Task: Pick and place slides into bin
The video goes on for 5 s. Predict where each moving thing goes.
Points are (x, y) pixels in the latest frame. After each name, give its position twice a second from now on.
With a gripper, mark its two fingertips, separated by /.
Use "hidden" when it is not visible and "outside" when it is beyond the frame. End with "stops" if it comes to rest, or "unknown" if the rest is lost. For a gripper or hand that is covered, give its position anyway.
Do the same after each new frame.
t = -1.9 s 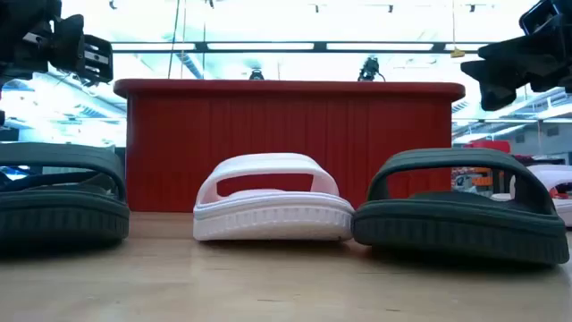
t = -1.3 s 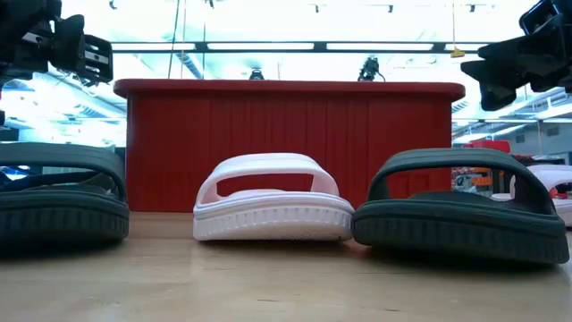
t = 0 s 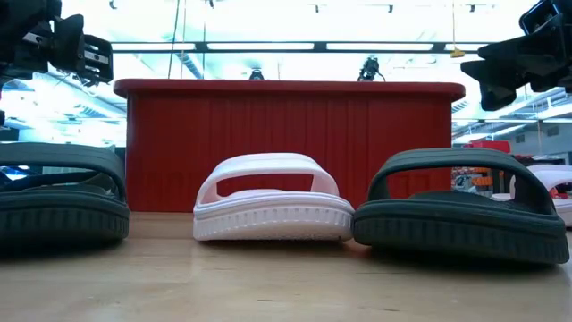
robot's left gripper: (79, 23)/(41, 8) (78, 23)/(42, 8) (80, 23)/(41, 8) (85, 18)/(53, 13) outside outside outside outside outside outside outside
robot's right gripper: (479, 53)/(461, 67) (479, 53)/(461, 67) (479, 53)/(461, 67) (479, 52)/(461, 67) (476, 47)/(460, 61) (476, 45)/(460, 57) outside outside outside outside outside

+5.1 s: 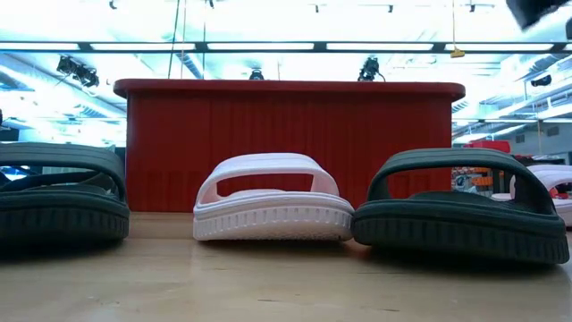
pink slide sandal: (547, 196) (547, 196) (547, 196) (547, 196) (545, 196) (537, 181) (494, 80) hidden (342, 27) hidden hidden
robot's right gripper: outside outside outside outside (564, 187)/(564, 187) (570, 150)/(570, 150) outside outside (365, 57)/(365, 57) (375, 115)/(375, 115) (376, 133)/(379, 131)

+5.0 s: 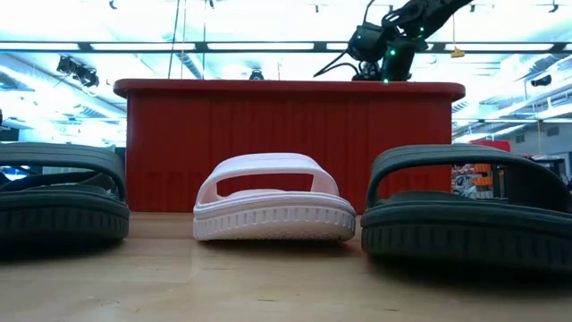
pink slide sandal: (273, 199) (273, 199) (273, 199) (273, 199) (273, 199) (274, 199) (274, 199) (276, 198) (286, 198) stops
robot's left gripper: outside outside outside outside (244, 148)/(234, 139) (241, 137)/(237, 144) (253, 148)/(252, 164) (249, 147)/(246, 166) (257, 148)/(256, 165) (255, 157)/(259, 173) (220, 164)/(220, 182)
robot's right gripper: (376, 133)/(379, 131) (365, 140)/(373, 138) (352, 108)/(360, 111) outside outside outside outside outside outside outside outside

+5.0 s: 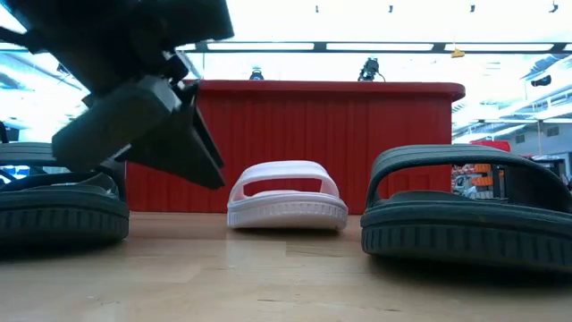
pink slide sandal: (287, 197) (286, 197) (285, 198) (287, 178) (296, 84) (304, 8) (306, 2) hidden hidden hidden hidden
robot's left gripper: (220, 164)/(220, 182) (255, 160)/(260, 177) (262, 164)/(269, 182) (270, 171)/(271, 176) (279, 65)/(279, 65) outside outside (317, 83)/(317, 83) (337, 133)/(337, 133) (314, 157)/(315, 158) (320, 155)/(325, 159)

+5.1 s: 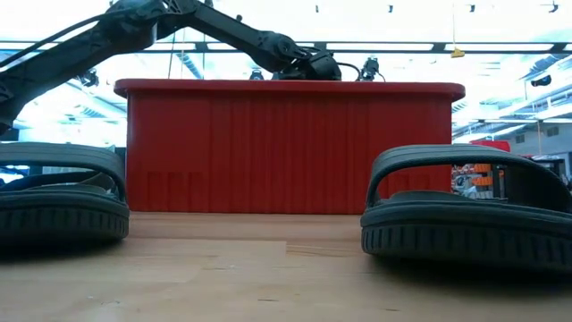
black slide sandal: (471, 211) (471, 211) (471, 211) (474, 213) (476, 215) (471, 219) (445, 210) (422, 81) (376, 20) (309, 52) (335, 85)
robot's left gripper: (318, 156)/(325, 161) (325, 95)/(337, 101) outside outside outside outside outside outside outside outside outside
robot's right gripper: outside outside outside (501, 30)/(482, 64) (441, 109)/(429, 139) (479, 127)/(465, 163) (448, 140)/(447, 144) outside outside (313, 28)/(313, 28) (277, 103)/(277, 103)

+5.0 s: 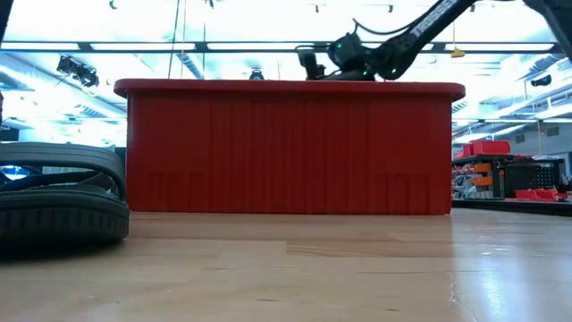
robot's left gripper: outside outside outside outside outside outside outside (88, 64)/(86, 45) (62, 154)/(46, 163) (33, 153)/outside (24, 227)/outside
robot's right gripper: (277, 103)/(277, 103) (247, 118)/(247, 118) (266, 130)/(266, 130) (283, 145)/(283, 145) (289, 155)/(289, 155) (289, 150)/(289, 153) (321, 9)/(316, 20) outside outside outside outside

